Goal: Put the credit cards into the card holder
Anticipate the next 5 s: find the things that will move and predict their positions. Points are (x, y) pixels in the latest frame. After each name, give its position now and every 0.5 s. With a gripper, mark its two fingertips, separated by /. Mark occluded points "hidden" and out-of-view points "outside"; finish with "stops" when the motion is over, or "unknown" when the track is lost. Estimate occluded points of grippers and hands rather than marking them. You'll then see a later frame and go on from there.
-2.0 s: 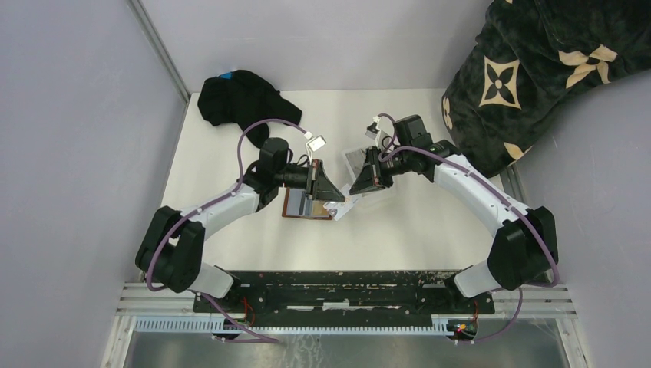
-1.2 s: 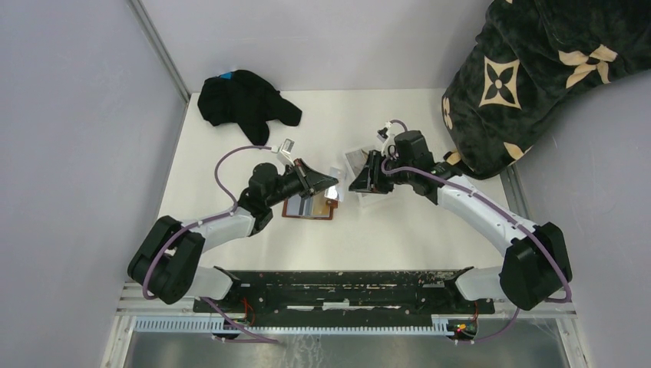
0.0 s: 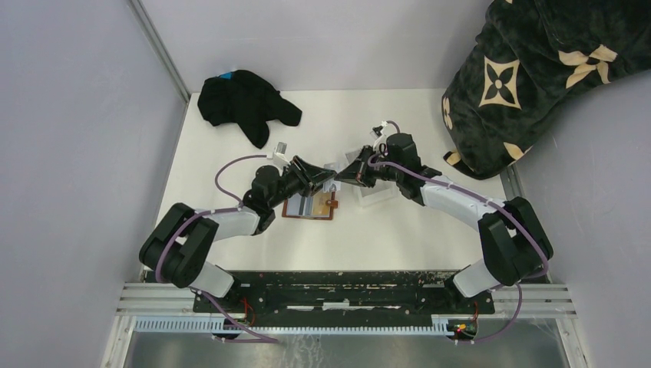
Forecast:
silver credit card: (332, 179) (325, 189) (319, 198) hidden hidden hidden (347, 200) (347, 197) stops
robot's left gripper: (333, 177)/(336, 172) (307, 183)/(314, 176) (289, 200)/(295, 195) (288, 209)/(294, 205) (290, 207)/(296, 203) (289, 210)/(295, 205) (293, 217)/(298, 213) (296, 220)/(301, 215) (285, 227)/(293, 220) (276, 221)/(285, 214) (276, 213)/(284, 207)
robot's right gripper: (335, 178)/(335, 178) (328, 178)/(328, 178) (319, 194)/(319, 194) (329, 199)/(329, 199) (336, 199)/(336, 199) (345, 196)/(345, 196) (347, 199)/(347, 199) (350, 196)/(350, 196) (351, 189)/(351, 189) (347, 191)/(347, 191) (346, 193)/(346, 193)

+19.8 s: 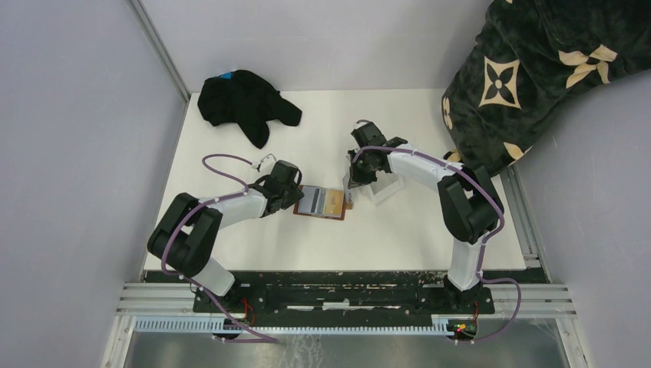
robot's left gripper: (294, 199)/(301, 195) (295, 199)/(302, 194) (296, 198)/(303, 193) (296, 198)/(303, 193) (295, 203)/(302, 199) (296, 211)/(302, 206) stops

